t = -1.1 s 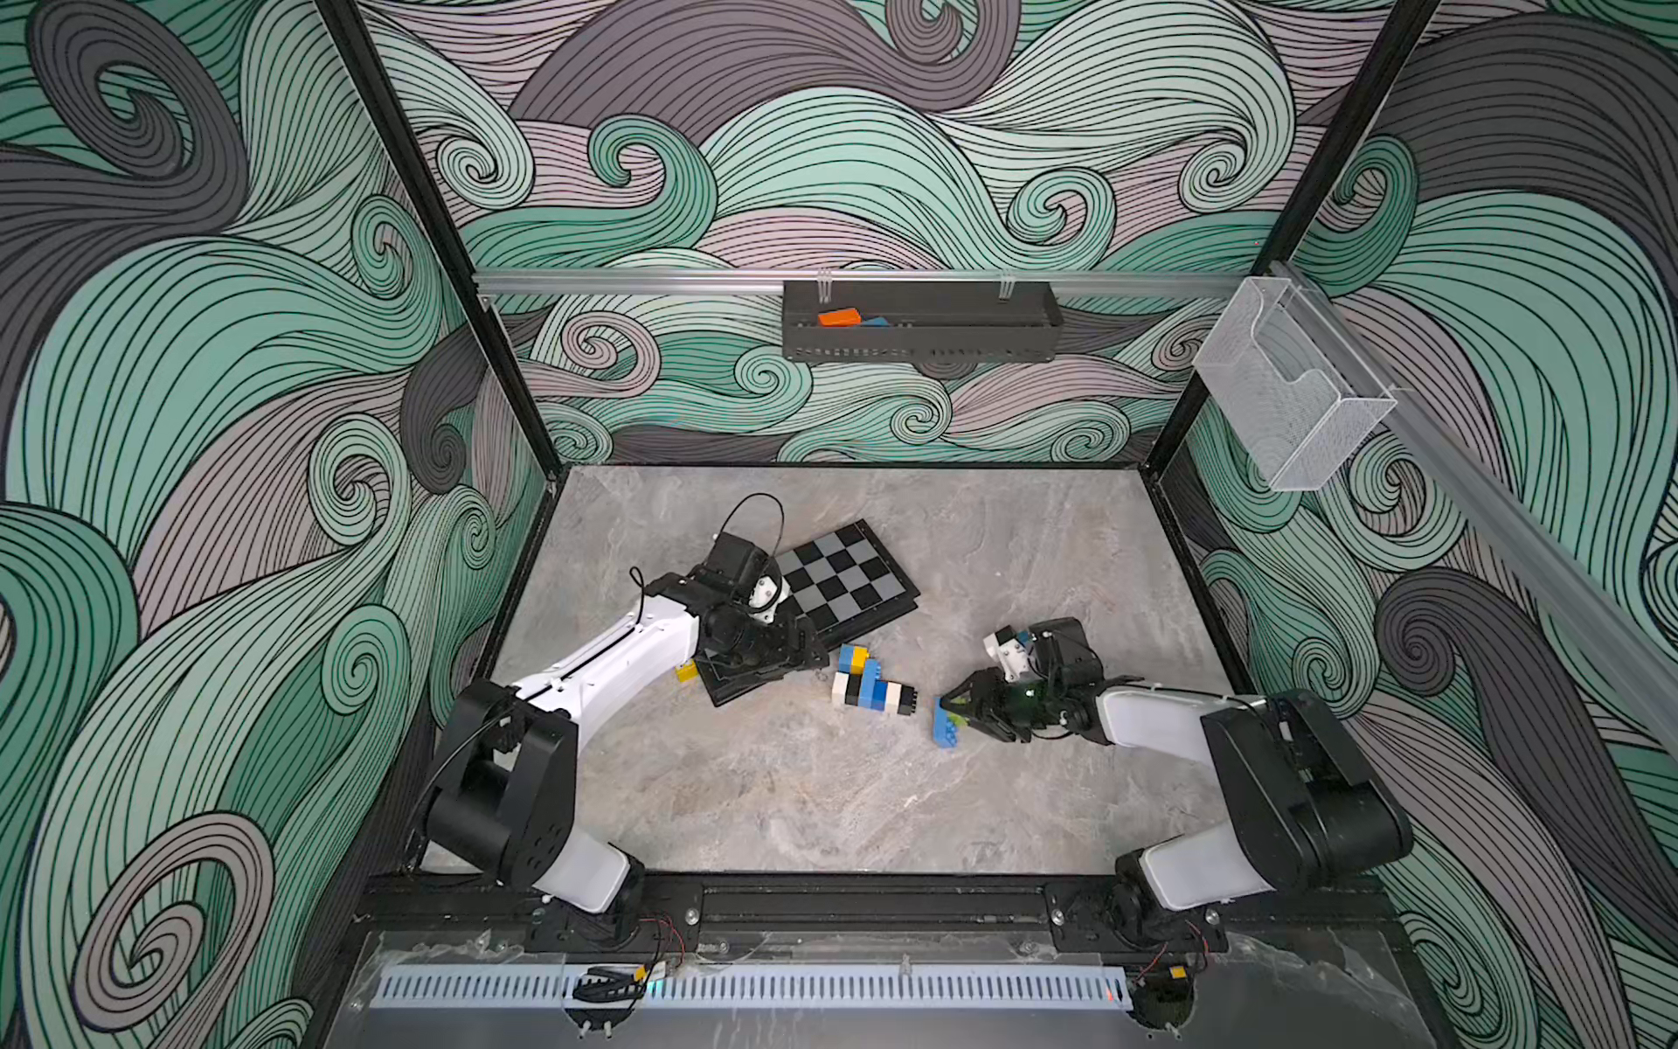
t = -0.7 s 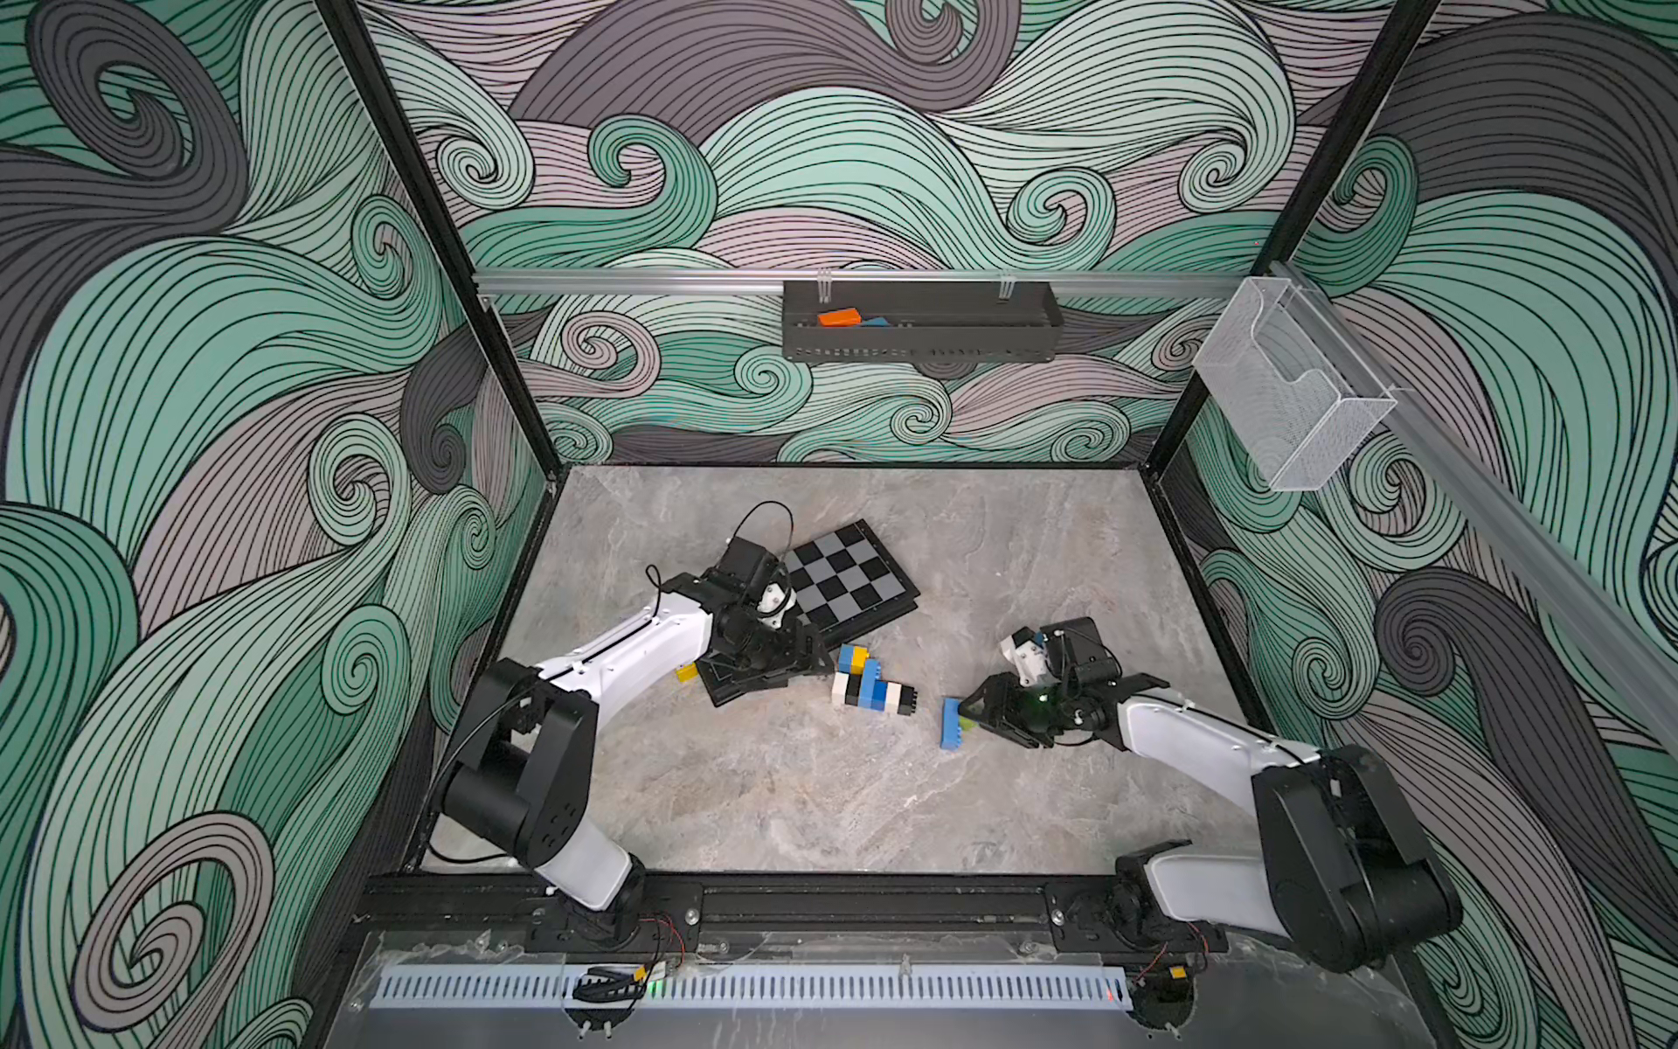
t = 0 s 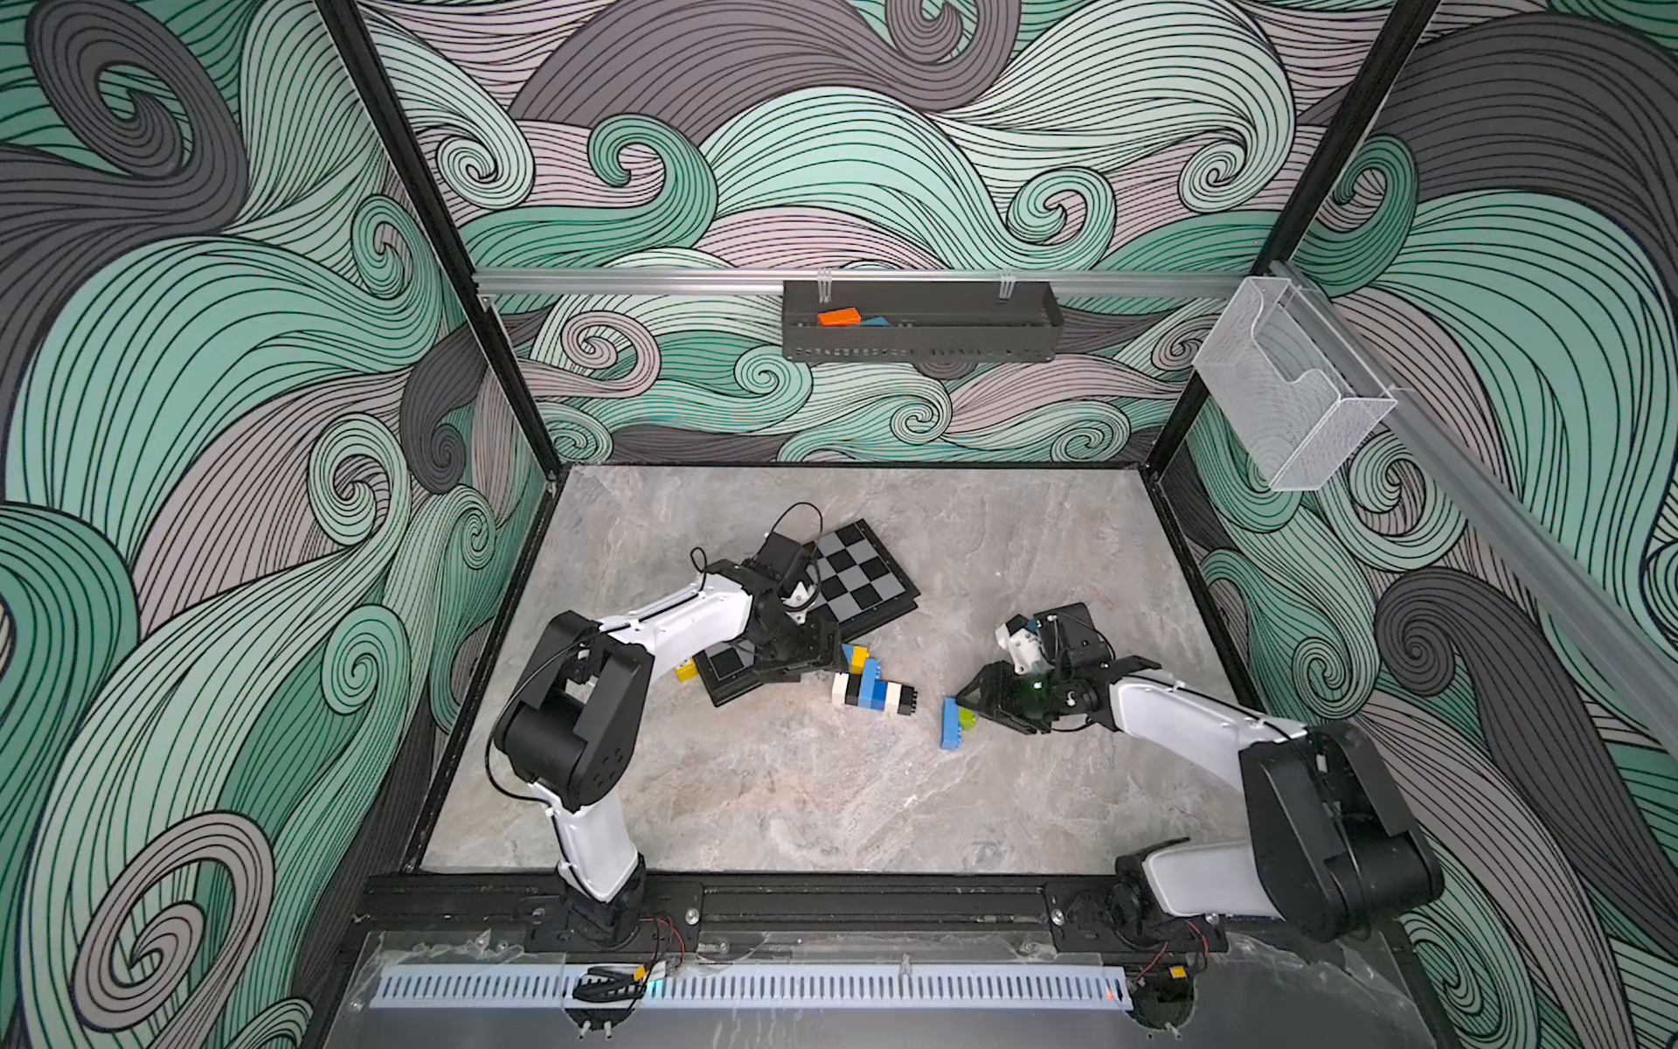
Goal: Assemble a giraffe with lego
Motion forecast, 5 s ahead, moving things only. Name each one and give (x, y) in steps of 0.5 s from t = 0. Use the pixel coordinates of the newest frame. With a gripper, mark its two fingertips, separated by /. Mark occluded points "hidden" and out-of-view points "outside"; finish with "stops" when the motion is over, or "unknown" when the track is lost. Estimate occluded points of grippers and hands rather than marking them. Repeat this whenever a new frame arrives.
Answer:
striped black, white, blue and yellow lego assembly: (871, 687) (871, 687) (871, 687) (871, 687) (869, 687) (865, 689) (858, 694) (847, 704) (835, 716) (818, 734) (815, 740)
blue and green lego piece: (954, 721) (953, 721) (952, 721) (940, 715) (928, 709) (923, 704) (915, 700) (902, 702) (890, 706) (867, 710) (863, 716)
robot's left gripper: (801, 678)/(847, 669) (816, 681)/(861, 674) (823, 689)/(868, 684) (826, 694)/(870, 690) (832, 701)/(875, 696) (831, 703)/(871, 698) (828, 714)/(865, 708) (816, 733)/(855, 728) (808, 748)/(848, 743) (790, 782)/(832, 777) (789, 790)/(833, 785)
robot's right gripper: (957, 700)/(979, 711) (959, 702)/(982, 711) (956, 709)/(979, 719) (940, 703)/(962, 711) (924, 699)/(944, 707) (917, 692)/(938, 699) (908, 683)/(929, 687) (891, 688)/(910, 687) (881, 695)/(900, 692) (853, 699)/(869, 695) (853, 707)/(867, 701)

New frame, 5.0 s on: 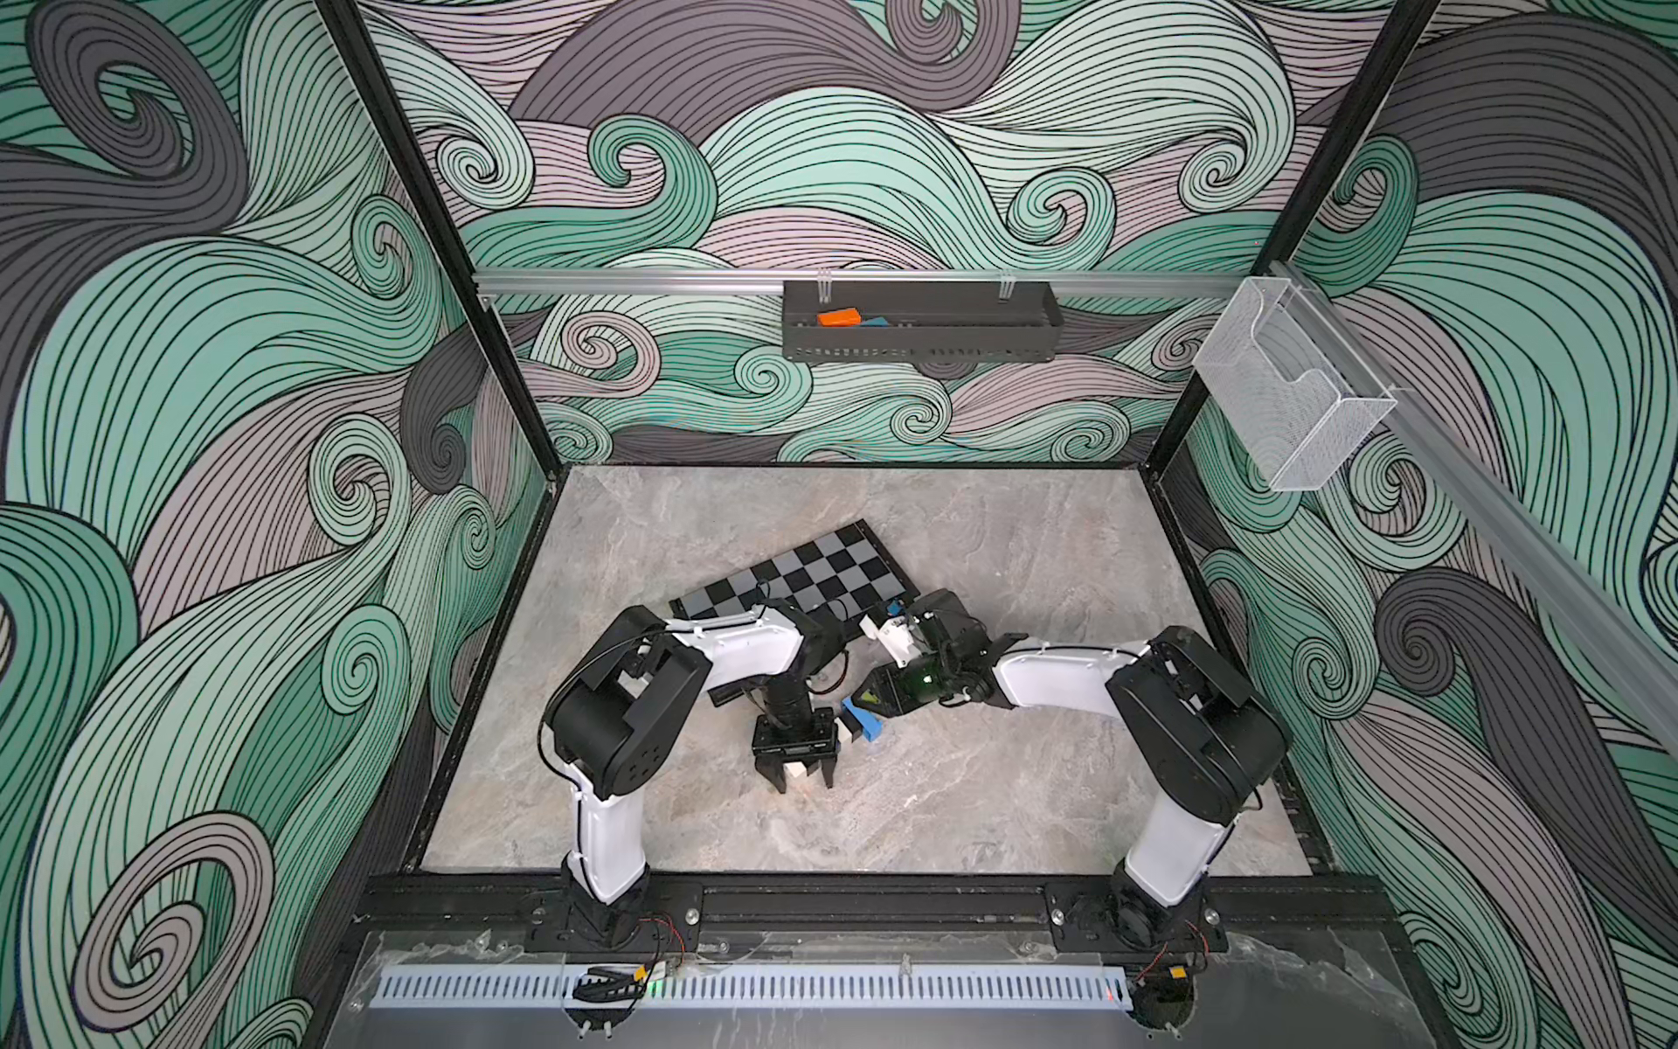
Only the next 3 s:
striped black, white, blue and yellow lego assembly: (815, 740) (829, 740) (838, 722) stops
blue and green lego piece: (863, 716) (884, 732) (892, 714) stops
robot's left gripper: (789, 790)/(833, 785) (793, 767)/(854, 763) (779, 718)/(842, 722) (676, 647)/(746, 633) (590, 644)/(660, 629) (597, 631)/(659, 616) (609, 608)/(670, 599)
robot's right gripper: (853, 707)/(867, 701) (869, 724)/(897, 715) (903, 656)/(948, 647) (1023, 606)/(1084, 609) (1035, 632)/(1092, 627) (1012, 604)/(1066, 592) (1016, 597)/(1075, 588)

